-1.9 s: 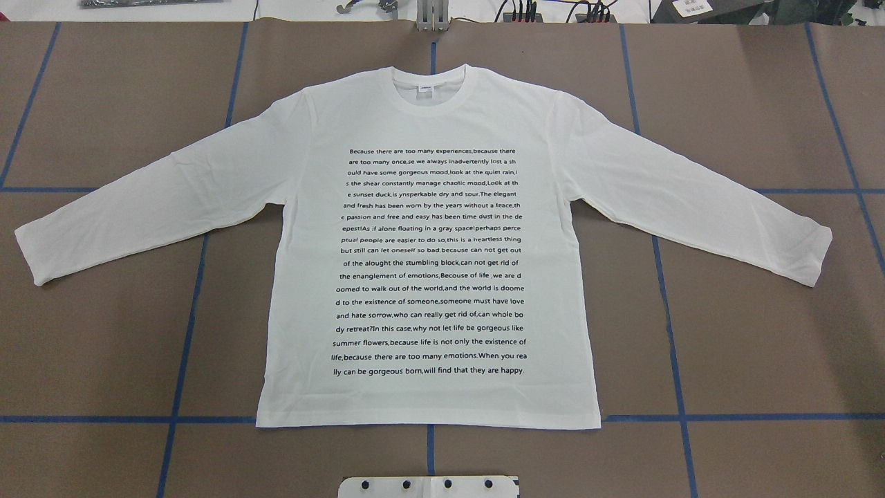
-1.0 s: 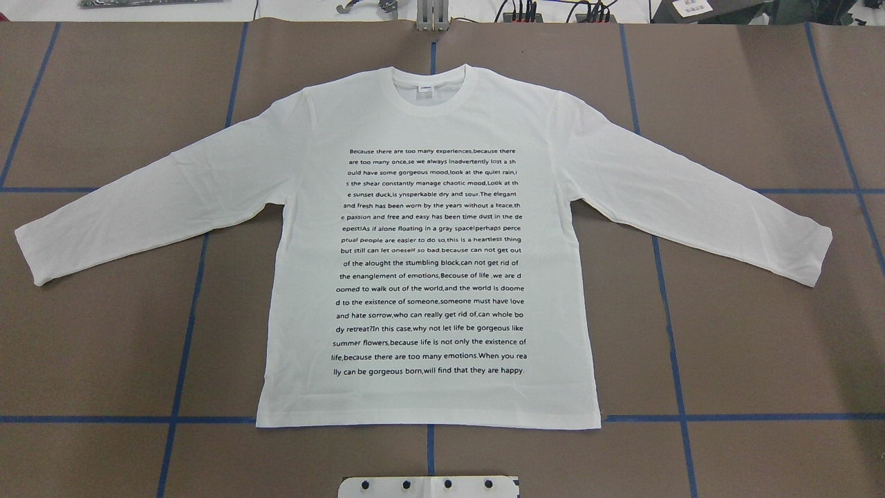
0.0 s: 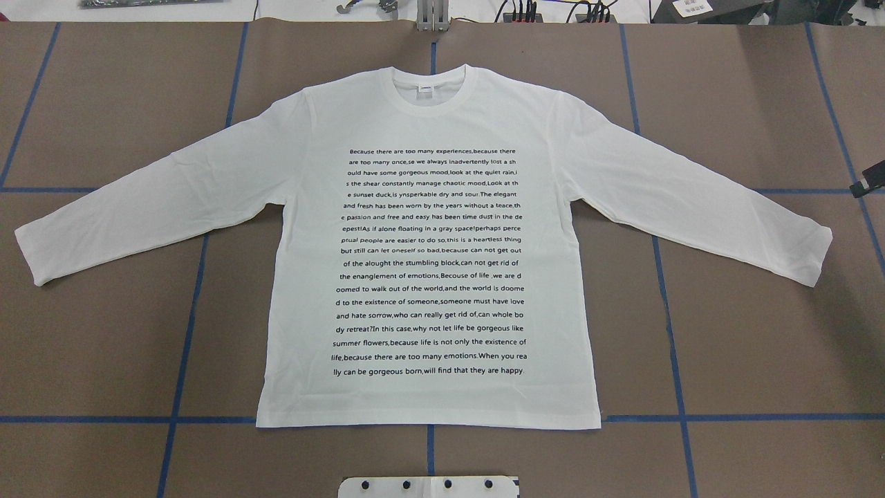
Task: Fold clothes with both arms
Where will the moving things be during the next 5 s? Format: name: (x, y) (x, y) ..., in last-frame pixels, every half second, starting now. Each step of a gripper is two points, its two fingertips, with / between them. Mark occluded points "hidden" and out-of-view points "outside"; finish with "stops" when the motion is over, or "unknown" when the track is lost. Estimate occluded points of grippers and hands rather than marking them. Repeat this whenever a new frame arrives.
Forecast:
white long-sleeved shirt: (426, 245) (426, 245) (426, 245) (426, 245) (426, 245) (426, 245) (426, 245) (426, 244) (422, 244) (407, 246) (393, 249)
robot's right gripper: (853, 192)/outside (813, 202)/(847, 199) (816, 223)/(849, 221) (821, 232)/(852, 231) (820, 235)/(849, 234) (818, 236)/(846, 235) (818, 236)/(839, 235) (819, 226)/(819, 226) (755, 196)/(756, 196) (572, 154)/(572, 154) (394, 127)/(395, 128)

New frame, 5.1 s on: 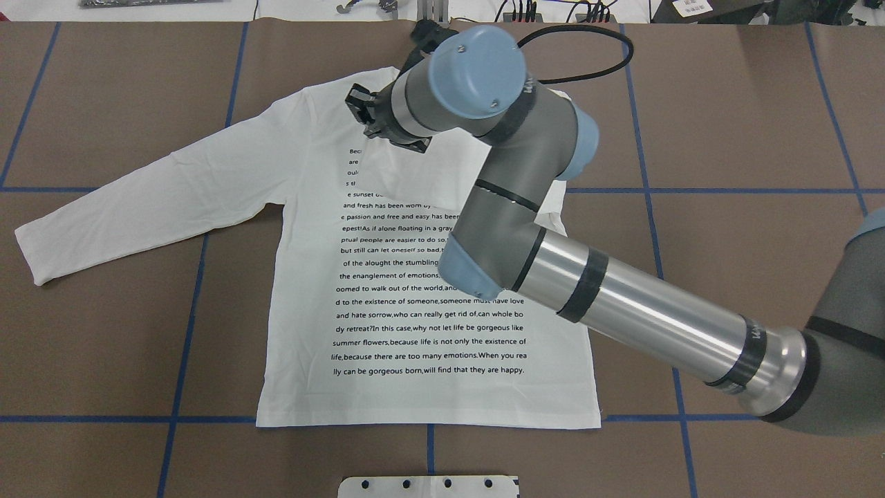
robot's left gripper: outside outside outside outside outside outside/(1, 207) outside/(0, 216) outside/(22, 220) (14, 203)/(51, 213) (15, 216)/(47, 224) (9, 226)/(40, 233)
robot's right gripper: (368, 133)/(368, 134) (298, 177)/(298, 177) (297, 176)/(299, 177) (274, 147)/(314, 175) (361, 136)/(401, 171) (502, 150)/(545, 183) (608, 157)/(653, 186) (648, 170)/(694, 196) stops

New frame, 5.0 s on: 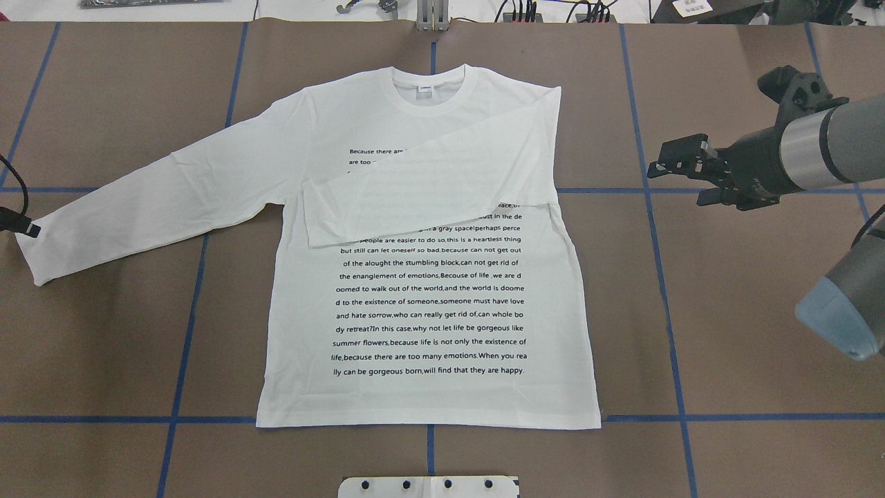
white long-sleeved shirt: (387, 249) (387, 249) (387, 249) (387, 249) (388, 249) (400, 249) (414, 250) (427, 254) stops
robot's left gripper: (8, 225)/(40, 233) (12, 227)/(40, 234) (16, 229)/(39, 234) (24, 233)/(31, 235) (39, 234)/(40, 234) (103, 202)/(104, 202) (286, 187)/(287, 186) (460, 199)/(461, 199) (544, 216)/(545, 215) (560, 231)/(563, 230) (553, 232)/(578, 223)
robot's right gripper: (650, 172)/(696, 197) (652, 172)/(698, 197) (652, 173)/(698, 198) (653, 173)/(698, 199) (653, 173)/(699, 199) (676, 180)/(720, 204) (720, 199)/(764, 221) (731, 202)/(774, 223) (736, 200)/(777, 221) (734, 199)/(775, 220) (726, 197)/(766, 219)

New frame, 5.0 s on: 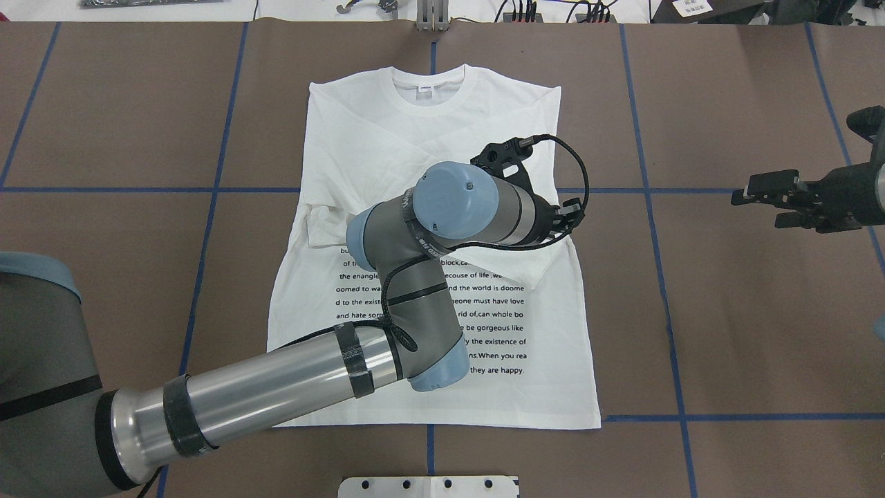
robot's left gripper: (555, 232)/(576, 224) (478, 229)/(520, 216) (386, 211)/(425, 207) (351, 212)/(390, 210) (348, 212)/(387, 210) (339, 215)/(378, 213) (337, 216)/(377, 213) (337, 216)/(377, 214) (337, 216)/(377, 214) (325, 232)/(365, 222) (278, 299)/(319, 286)
robot's right gripper: (728, 197)/(769, 219) (648, 219)/(687, 246) (576, 299)/(619, 329) (565, 373)/(603, 406) (572, 399)/(607, 430) (576, 403)/(609, 432) (576, 405)/(608, 433) (578, 408)/(604, 430) (586, 416)/(590, 419) stops

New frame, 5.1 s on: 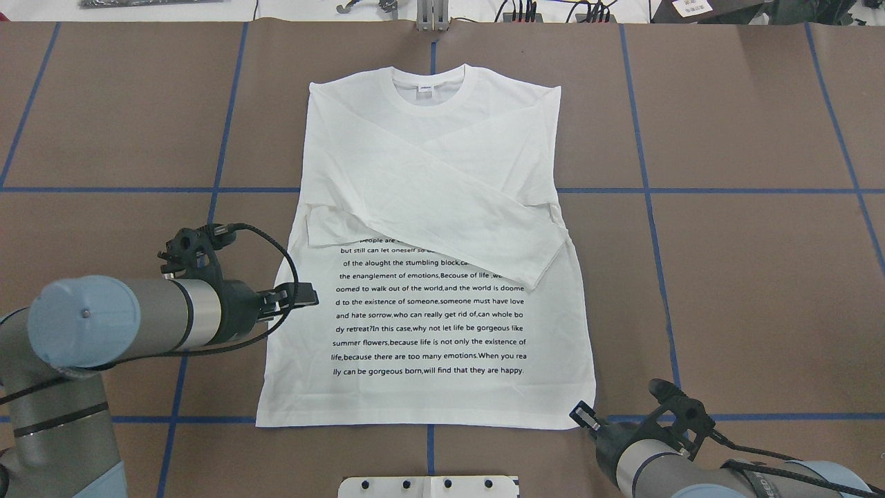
white long-sleeved shirt: (430, 256) (430, 256) (430, 256) (430, 256) (430, 256) (430, 256) (430, 259) (431, 266) (431, 270) (432, 251) (434, 211)
robot's left gripper: (275, 311)/(316, 297) (259, 367)/(302, 349) (246, 401)/(288, 381) (250, 414)/(285, 397) (254, 419)/(283, 405) (267, 416)/(268, 415) (274, 419)/(274, 418) (280, 435)/(280, 435) (275, 437)/(275, 437) (316, 355)/(316, 355) (317, 216)/(317, 216)
robot's right gripper: (585, 416)/(586, 417) (584, 416)/(585, 417) (585, 414)/(586, 415) (583, 412)/(584, 413) (583, 411)/(585, 412) (583, 411)/(584, 412) (588, 408)/(590, 409) (593, 416)/(594, 417) (598, 424)/(600, 425) (592, 354)/(593, 355) (579, 237)/(580, 238)

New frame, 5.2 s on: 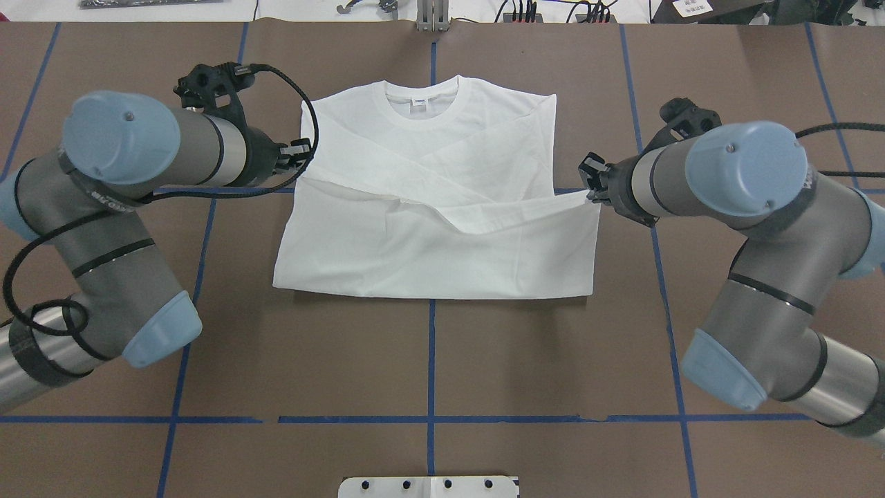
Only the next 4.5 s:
white long-sleeved shirt: (434, 192) (434, 181) (434, 170) (433, 165) stops
robot's left gripper: (303, 165)/(303, 165) (296, 113)/(296, 113) (300, 93)/(300, 93) (300, 87)/(300, 87) (295, 92)/(295, 92) (289, 94)/(289, 94) (284, 97)/(285, 97) (275, 98)/(291, 93) (272, 91)/(292, 85) (269, 90)/(289, 84)
robot's right gripper: (591, 194)/(592, 195) (584, 129)/(585, 130) (578, 99)/(579, 99) (570, 91)/(571, 92) (568, 98)/(569, 98) (565, 96)/(566, 97) (563, 95)/(564, 96) (543, 80)/(568, 99) (542, 132)/(567, 155) (557, 190)/(582, 215)

